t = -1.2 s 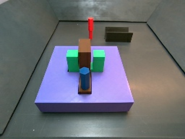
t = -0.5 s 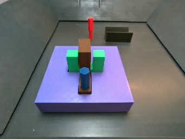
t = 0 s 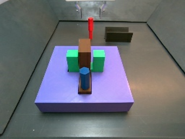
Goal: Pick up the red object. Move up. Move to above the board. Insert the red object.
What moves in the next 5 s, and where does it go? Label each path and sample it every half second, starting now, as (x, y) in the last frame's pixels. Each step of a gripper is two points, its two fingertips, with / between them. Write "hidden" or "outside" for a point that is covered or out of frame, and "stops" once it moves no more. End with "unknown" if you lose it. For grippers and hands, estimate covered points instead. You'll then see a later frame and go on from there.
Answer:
red cylindrical peg: (91, 28) (91, 28) (91, 28) (90, 28) (89, 28) (90, 27) (90, 17) hidden hidden hidden hidden
gripper: (100, 17)/(81, 17) (101, 23)/(83, 23) (99, 27)/(82, 27) (94, 26)/(86, 26) (93, 27)/(85, 26) (94, 25)/(86, 25) (94, 14)/(86, 14) outside outside outside outside

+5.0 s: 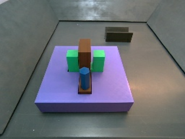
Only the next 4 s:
red cylindrical peg: hidden hidden (86, 17) (85, 29) (84, 36) (84, 42) (84, 45) (85, 46) (85, 49)
gripper: outside outside (92, 17)/(79, 17) (91, 28)/(79, 28) (90, 34)/(79, 34) (90, 40)/(79, 39) (90, 43)/(79, 42) (91, 43)/(79, 42) (91, 47)/(81, 46)

